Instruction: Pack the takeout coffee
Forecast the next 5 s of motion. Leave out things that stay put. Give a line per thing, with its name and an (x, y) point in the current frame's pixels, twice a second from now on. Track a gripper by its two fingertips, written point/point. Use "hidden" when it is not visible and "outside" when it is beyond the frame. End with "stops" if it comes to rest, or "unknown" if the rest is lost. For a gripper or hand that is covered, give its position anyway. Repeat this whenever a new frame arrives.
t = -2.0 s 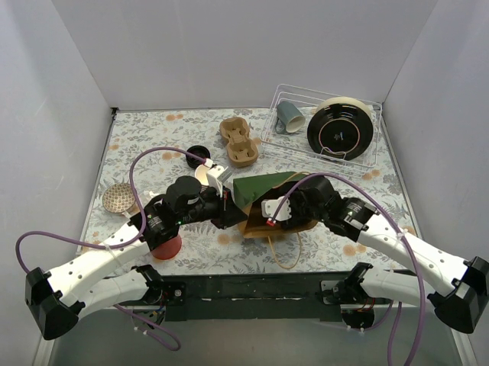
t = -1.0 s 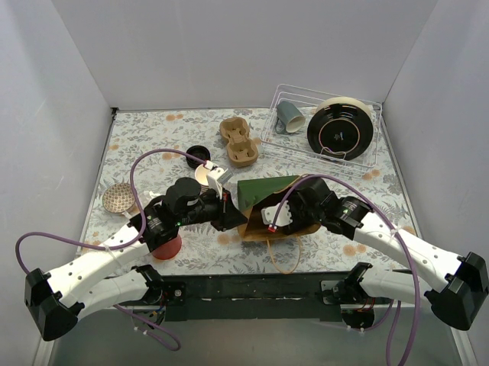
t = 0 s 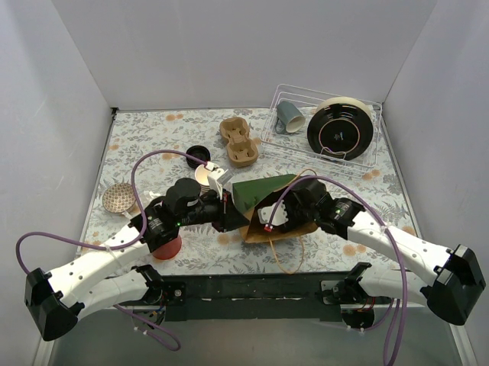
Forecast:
green paper bag: (275, 208) (272, 205) (269, 202) (264, 199) (261, 197) (259, 196) (267, 199) (275, 201) (280, 201) (285, 200) (289, 196)
robot's left gripper: (249, 221)/(250, 222) (245, 220)/(246, 220) (244, 218)/(245, 219) (243, 217)/(244, 217) (241, 215)/(242, 216) (240, 215)/(241, 215) (244, 215)/(245, 215) (248, 212)/(249, 212) (248, 211)/(249, 211) (253, 204)/(254, 204) (257, 197)/(259, 197)
robot's right gripper: (289, 209)/(284, 189) (285, 205)/(281, 185) (282, 201)/(278, 181) (277, 196)/(273, 177) (274, 193)/(269, 174) (272, 191)/(268, 171) (282, 197)/(279, 177) (289, 206)/(286, 179) (294, 209)/(291, 182) (294, 213)/(292, 185) (290, 208)/(293, 179)

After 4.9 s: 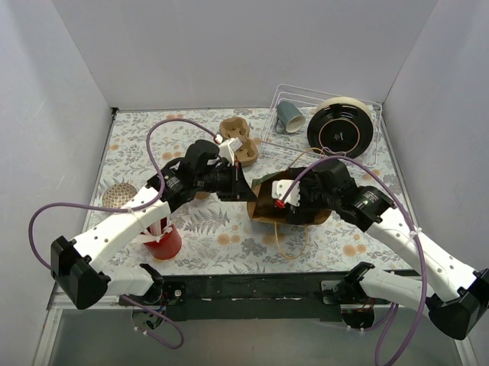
green paper bag: (289, 197) (291, 191) (291, 185) stops
white wrapped straw: (157, 222) (157, 222) (157, 222) (157, 222) (157, 222) (157, 222) (157, 222) (157, 222) (157, 222) (156, 216) (167, 178)
robot's left gripper: (256, 198)/(257, 198) (264, 188)/(266, 188) (256, 188)/(267, 184) (240, 162)/(262, 154) (186, 168)/(205, 158) (166, 207)/(182, 195) (167, 211)/(179, 203) (166, 215)/(177, 209) (168, 216)/(174, 213) (169, 205)/(171, 204) (155, 167)/(157, 166)
robot's right gripper: (291, 209)/(293, 180) (282, 183)/(296, 154) (288, 162)/(313, 142) (289, 149)/(316, 131) (252, 164)/(267, 148) (249, 171)/(264, 155) (259, 173)/(274, 155) (260, 174)/(276, 157) (261, 174)/(277, 157) (264, 176)/(280, 159) (269, 162)/(288, 146)

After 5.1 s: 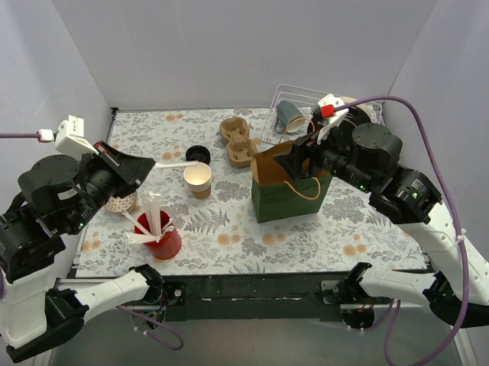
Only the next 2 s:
white wrapped straw: (171, 165) (263, 150) (262, 155) hidden hidden
robot's left gripper: (155, 159)/(156, 158) (238, 137)/(239, 136) (252, 146)/(253, 146) (253, 162)/(270, 161) (228, 161)/(252, 165)
robot's right gripper: (274, 156)/(294, 140) (294, 145)/(317, 132) (303, 145)/(327, 132) (288, 150)/(313, 139) (286, 160)/(314, 152)

